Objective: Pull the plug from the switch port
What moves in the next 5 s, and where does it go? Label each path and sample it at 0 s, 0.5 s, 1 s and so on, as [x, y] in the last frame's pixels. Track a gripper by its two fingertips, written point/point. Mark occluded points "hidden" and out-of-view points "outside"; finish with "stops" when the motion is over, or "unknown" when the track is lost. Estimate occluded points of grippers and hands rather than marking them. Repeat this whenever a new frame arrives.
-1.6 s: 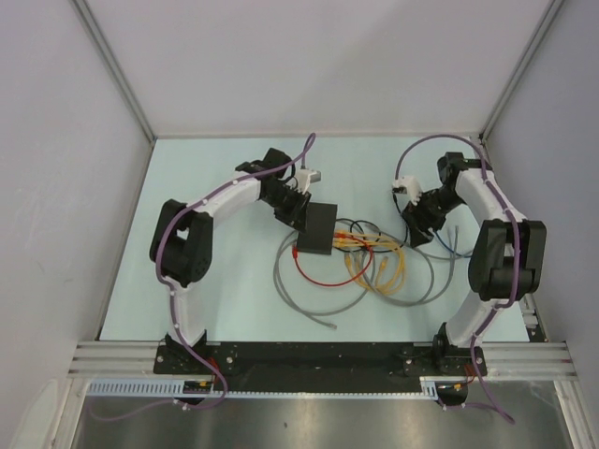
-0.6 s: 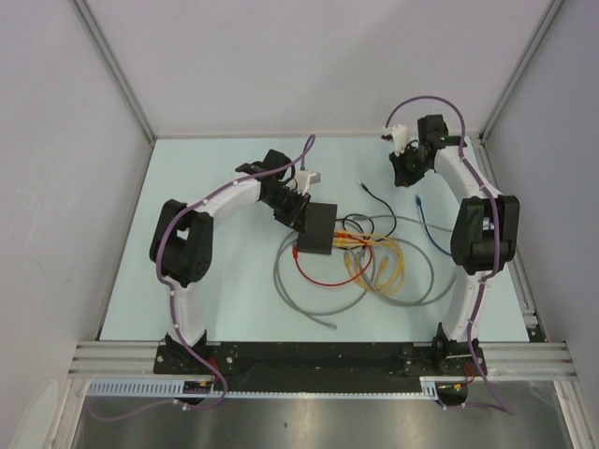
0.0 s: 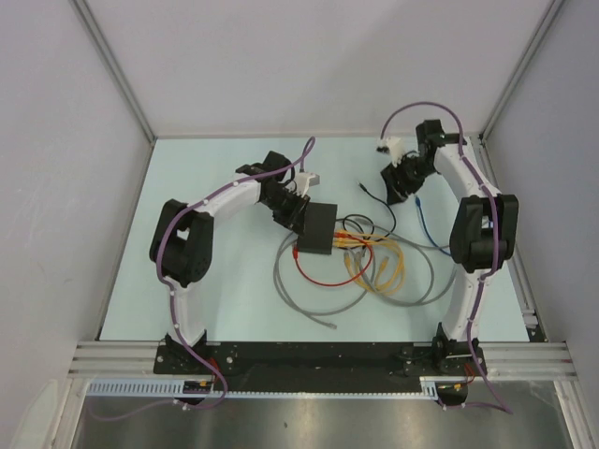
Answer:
short grey network cable: [416, 238] [420, 220] [423, 202] [431, 194] [447, 209] stops
robot's left gripper: [301, 233]/[304, 235] [301, 233]/[304, 235] [301, 235]/[303, 236] [301, 235]/[303, 237] [300, 236]/[302, 237] [281, 221]/[285, 223] [300, 215]/[300, 215] [311, 232]/[311, 232] [310, 237]/[310, 237] stops
robot's right gripper: [389, 203]/[398, 194] [408, 246]/[412, 234] [402, 235]/[403, 234] [402, 170]/[402, 170] [410, 186]/[412, 186] [366, 181]/[375, 181] [340, 214]/[344, 214] [339, 228]/[341, 228] stops

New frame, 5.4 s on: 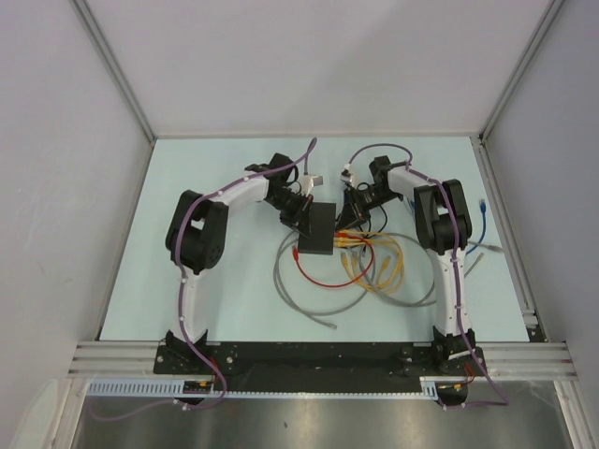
yellow network cable: [371, 262] [371, 262] [371, 262] [371, 262] [372, 261] [381, 252] [406, 227] [417, 227] [417, 244] stops
robot's left gripper: [310, 237]/[310, 237] [311, 238]/[311, 238] [312, 239]/[312, 239] [312, 239]/[312, 239] [312, 239]/[312, 239] [312, 239]/[312, 239] [312, 231]/[312, 231] [312, 228]/[312, 228] stops
robot's right gripper: [336, 231]/[337, 231] [337, 230]/[338, 230] [338, 231]/[339, 231] [339, 230]/[339, 231] [341, 229]/[342, 229] [354, 213]/[354, 213] [420, 169]/[421, 169] [410, 187]/[421, 186] [416, 225]/[432, 220] [407, 281]/[407, 261] [417, 275]/[417, 275]

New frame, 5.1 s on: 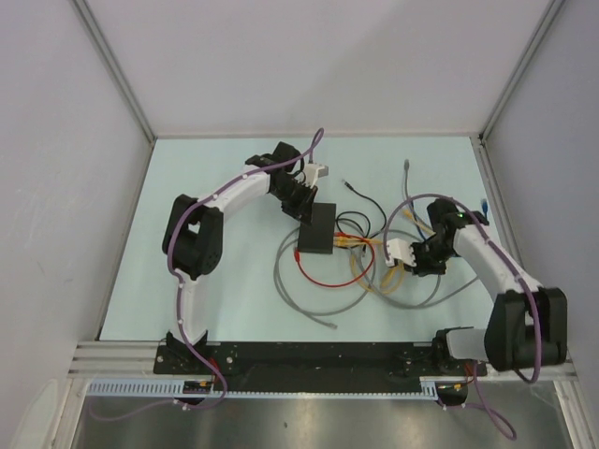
yellow network cable: [419, 243] [438, 239] [437, 231] [425, 227] stops
robot's left gripper: [311, 225]/[311, 225] [311, 224]/[311, 224] [311, 224]/[311, 224] [307, 223]/[312, 226] [308, 225]/[308, 225] [307, 235]/[307, 235] stops
robot's right gripper: [419, 274]/[419, 274] [459, 283]/[459, 283] [423, 248]/[426, 241] [384, 195]/[398, 189] [340, 223]/[347, 223] [336, 227]/[341, 228] [336, 231]/[339, 231] [336, 234]/[338, 233] stops

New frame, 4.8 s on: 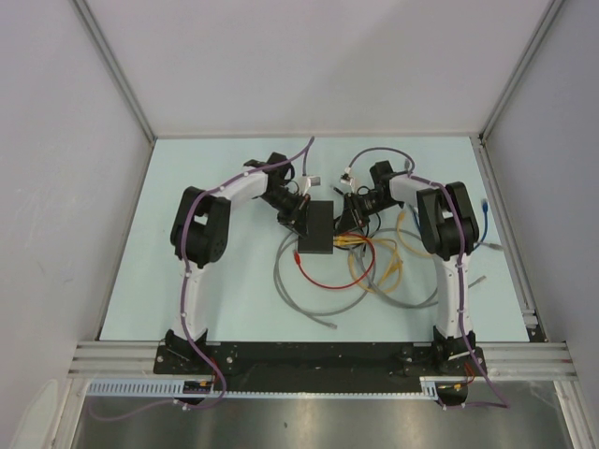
red network cable: [335, 261] [335, 261] [337, 263] [344, 264] stops
robot's right gripper: [335, 235]/[336, 235] [336, 236]/[337, 236] [340, 237]/[341, 236] [349, 235]/[350, 234] [345, 235]/[347, 234] [357, 232]/[362, 230] [366, 243]/[369, 239] [382, 227]/[382, 227] [390, 225]/[394, 220] [374, 269]/[379, 262] [377, 264]/[384, 261]

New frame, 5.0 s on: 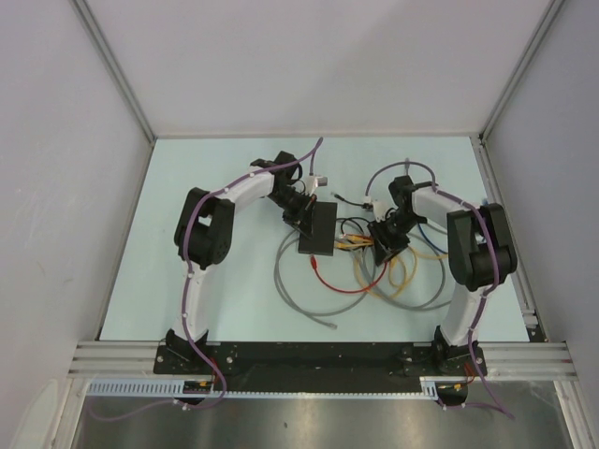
red network cable: [349, 264] [373, 249] [403, 213] [421, 208] [425, 214] stops
robot's left gripper: [312, 238]/[312, 238] [313, 238]/[313, 238] [313, 238]/[313, 238] [313, 238]/[313, 238] [313, 238]/[313, 238] [305, 233]/[307, 233] [296, 245]/[299, 245] [299, 246]/[303, 245] stops
robot's right gripper: [377, 264]/[383, 261] [399, 249]/[399, 249] [418, 194]/[419, 194] [441, 208]/[459, 208] [368, 189]/[379, 179] [337, 233]/[342, 232] [333, 248]/[336, 248] stops

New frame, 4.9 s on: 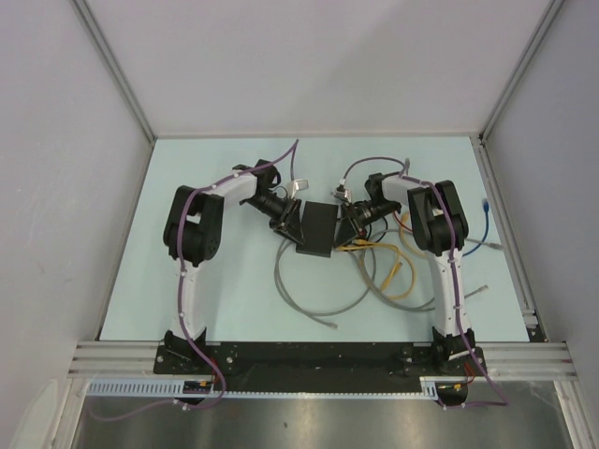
yellow network cable: [376, 268] [376, 268] [376, 268] [376, 268] [375, 268] [375, 268] [375, 268] [375, 268] [384, 268] [405, 243] [419, 225]
robot's left gripper: [300, 243]/[304, 242] [300, 243]/[304, 242] [299, 242]/[302, 242] [307, 231]/[307, 231] [306, 238]/[306, 238] [306, 238]/[306, 238] [307, 237]/[307, 237] [307, 236]/[307, 236] [307, 235]/[307, 235] [307, 232]/[307, 232] [306, 228]/[308, 229]
robot's right gripper: [333, 247]/[335, 248] [333, 248]/[334, 248] [333, 248]/[333, 249] [329, 249]/[330, 250] [329, 249]/[330, 250] [330, 249]/[331, 249] [331, 249]/[331, 249] [331, 249]/[332, 249] [344, 247]/[344, 247] [380, 199]/[380, 199] [430, 175]/[432, 174]

